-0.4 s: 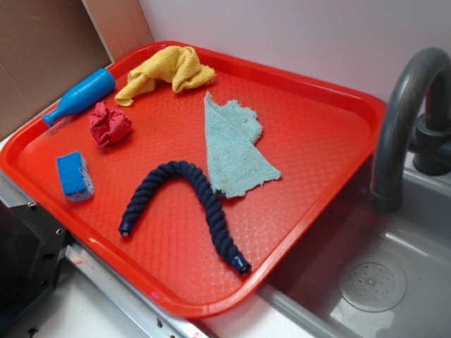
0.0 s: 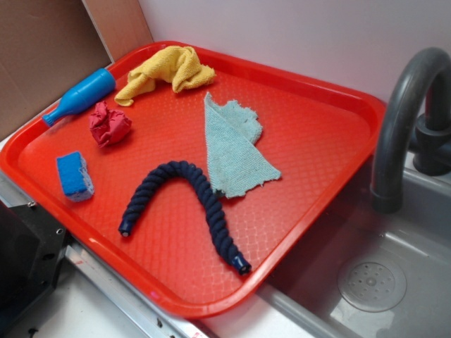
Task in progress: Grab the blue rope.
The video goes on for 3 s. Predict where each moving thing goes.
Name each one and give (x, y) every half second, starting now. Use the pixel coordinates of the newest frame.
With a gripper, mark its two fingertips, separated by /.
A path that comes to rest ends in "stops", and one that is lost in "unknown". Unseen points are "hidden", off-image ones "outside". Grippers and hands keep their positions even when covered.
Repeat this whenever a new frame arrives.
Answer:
robot's right gripper: outside outside (69, 45)/(88, 66) (157, 110)/(159, 142) (164, 146)/(168, 184) (179, 171)/(183, 207) (196, 185)/(196, 211)

